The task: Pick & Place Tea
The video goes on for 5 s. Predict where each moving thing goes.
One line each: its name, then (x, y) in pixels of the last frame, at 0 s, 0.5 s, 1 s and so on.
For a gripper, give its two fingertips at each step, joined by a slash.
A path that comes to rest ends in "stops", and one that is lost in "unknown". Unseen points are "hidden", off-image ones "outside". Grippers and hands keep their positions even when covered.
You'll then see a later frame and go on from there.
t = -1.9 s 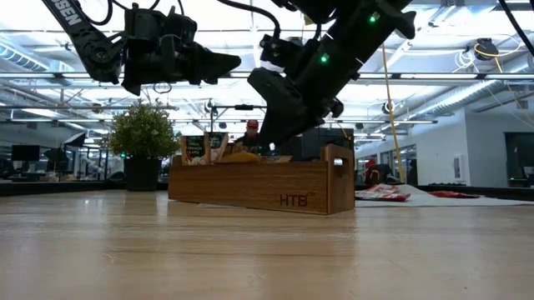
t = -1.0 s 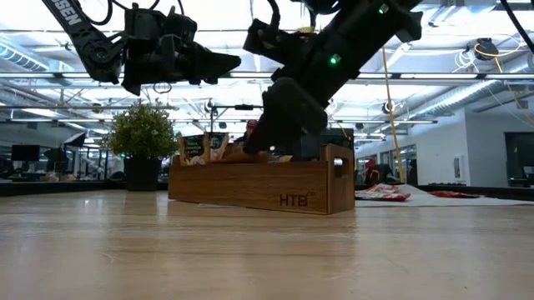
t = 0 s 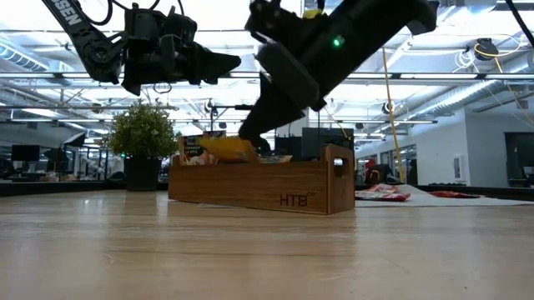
yellow mango tea packet: (227, 150) (254, 147) (258, 149) (260, 151) (262, 149) (264, 148) (263, 152) (261, 152) (257, 149) (254, 151) (256, 155)
robot's right gripper: (242, 138)/(242, 138) (265, 166)/(265, 166) (256, 156)/(256, 156) (251, 155)/(258, 156) (232, 127)/(242, 129) (268, 107)/(276, 112) (259, 130)/(267, 136) (252, 141)/(257, 144) (256, 117)/(256, 117) (271, 131)/(271, 131) (270, 145)/(270, 145)

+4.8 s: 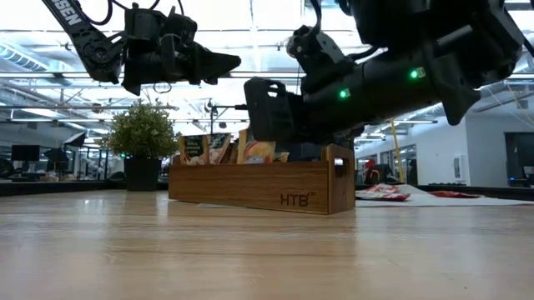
yellow mango tea packet: (255, 152) (257, 159) (259, 164) (262, 169) (262, 170) (262, 170) (264, 170) (267, 170) stops
yellow mango tea packet: hidden hidden hidden hidden hidden hidden hidden hidden hidden (309, 103) (286, 107)
robot's left gripper: (242, 60)/(241, 59) (242, 60)/(241, 59) (242, 60)/(241, 59) (242, 60)/(241, 59) (242, 60)/(241, 59) (242, 60)/(241, 59) (242, 60)/(241, 59) (242, 60)/(241, 59) (242, 60)/(241, 59) (243, 57)/(241, 56) (246, 50)/(245, 49)
robot's right gripper: (266, 136)/(266, 136) (269, 145)/(270, 145) (266, 130)/(282, 127) (295, 77)/(307, 75) (336, 148)/(346, 148) (346, 186)/(356, 183) (362, 199)/(372, 196) (368, 197)/(368, 197) (340, 144)/(340, 144) (329, 112)/(329, 112) (305, 123)/(305, 122)

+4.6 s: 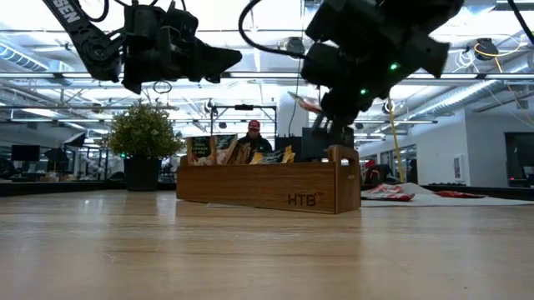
yellow mango tea packet: (307, 103) (280, 108) (272, 107) (265, 99) (262, 94) (243, 75) (234, 79) (248, 116) (263, 140) (261, 145) (260, 150)
robot's left gripper: (243, 55)/(241, 54) (253, 68)/(253, 66) (247, 98)/(253, 81) (255, 91)/(260, 70) (256, 85)/(258, 79) (254, 70)/(255, 70) (224, 69)/(223, 68) (239, 105)/(239, 105) (255, 125)/(255, 125) (252, 133)/(252, 133) (259, 124)/(259, 124)
robot's right gripper: (325, 113)/(325, 113) (299, 117)/(299, 117) (290, 115)/(290, 115) (279, 109)/(279, 109) (277, 105)/(277, 105) (276, 118)/(276, 118) (289, 114)/(289, 114) stops

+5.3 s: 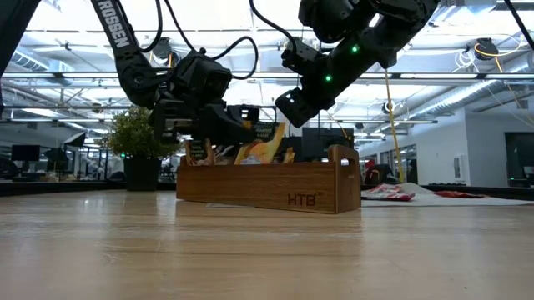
yellow mango tea packet: (259, 152) (258, 160) (253, 163) (254, 161) (254, 161) (254, 161) (254, 161) (254, 161) (252, 161) (245, 161) (244, 161)
robot's left gripper: (255, 137)/(254, 137) (256, 146)/(254, 146) (264, 142)/(254, 141) (277, 99)/(267, 94) (232, 64)/(227, 61) (211, 85)/(210, 83) (212, 84)/(211, 82) (212, 83)/(211, 81) (212, 83)/(211, 81) (212, 83)/(211, 81) (218, 71)/(217, 67)
robot's right gripper: (292, 118)/(292, 118) (292, 118)/(292, 118) (292, 118)/(292, 118) (292, 119)/(292, 119) (317, 118)/(317, 118) (307, 145)/(311, 143) (278, 188)/(277, 180) (288, 192)/(286, 186) (284, 195)/(281, 188) (283, 198)/(283, 197) (277, 137)/(277, 137)

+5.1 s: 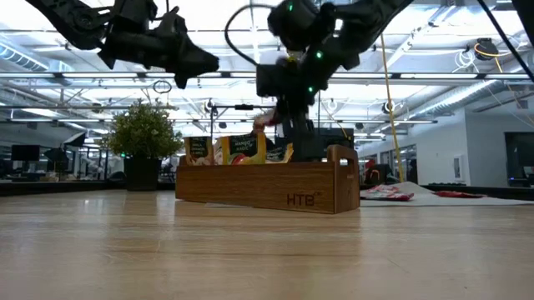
red strawberry tea packet: (269, 118) (266, 104) (263, 89) (258, 78) (245, 51) (256, 69) (262, 84) (261, 95) (259, 98) (259, 99) (265, 99)
robot's left gripper: (221, 67)/(220, 62) (240, 93)/(242, 86) (256, 85)/(257, 78) (257, 81)/(258, 80) (241, 43)/(241, 43) (252, 61)/(252, 61) (257, 69)/(257, 69) (255, 82)/(255, 82) stops
robot's right gripper: (277, 124)/(277, 124) (273, 96)/(273, 96) (270, 98)/(270, 98) (268, 97)/(268, 96) (281, 107)/(285, 104) (306, 69)/(308, 71) (269, 69)/(271, 72) (266, 79)/(270, 82) (273, 81)/(278, 85) (262, 86)/(266, 89) (263, 93)/(263, 93)

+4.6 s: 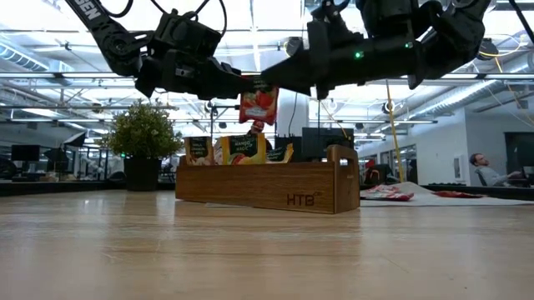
red strawberry tea packet: (259, 100) (266, 98) (274, 97) (292, 114) (308, 134) (316, 163) stops
robot's left gripper: (254, 84)/(254, 84) (254, 86)/(254, 86) (260, 82)/(258, 82) (253, 73)/(253, 72) stops
robot's right gripper: (261, 78)/(263, 81) (265, 97)/(265, 97) (278, 85)/(278, 85) (308, 73)/(308, 73) (315, 122)/(315, 122) (325, 144)/(325, 144) (325, 148)/(325, 148) (320, 145)/(329, 144) (320, 92)/(328, 90) (285, 142)/(290, 142) (272, 190)/(275, 186)

